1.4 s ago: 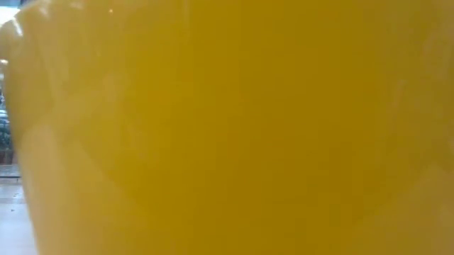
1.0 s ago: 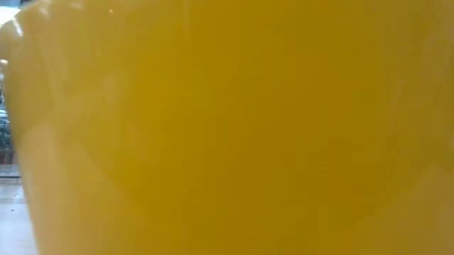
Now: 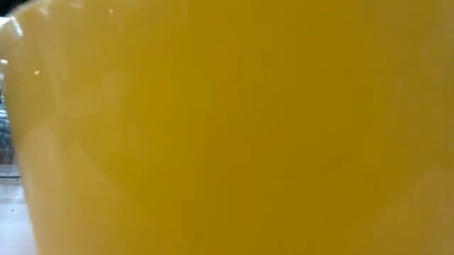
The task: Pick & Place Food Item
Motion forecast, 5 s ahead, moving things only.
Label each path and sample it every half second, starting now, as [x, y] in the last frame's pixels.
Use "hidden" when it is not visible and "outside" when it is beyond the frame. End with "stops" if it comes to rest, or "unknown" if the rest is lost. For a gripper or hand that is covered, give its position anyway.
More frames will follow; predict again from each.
red snack packet: hidden [3, 103] [3, 111] [5, 130] [8, 153] stops

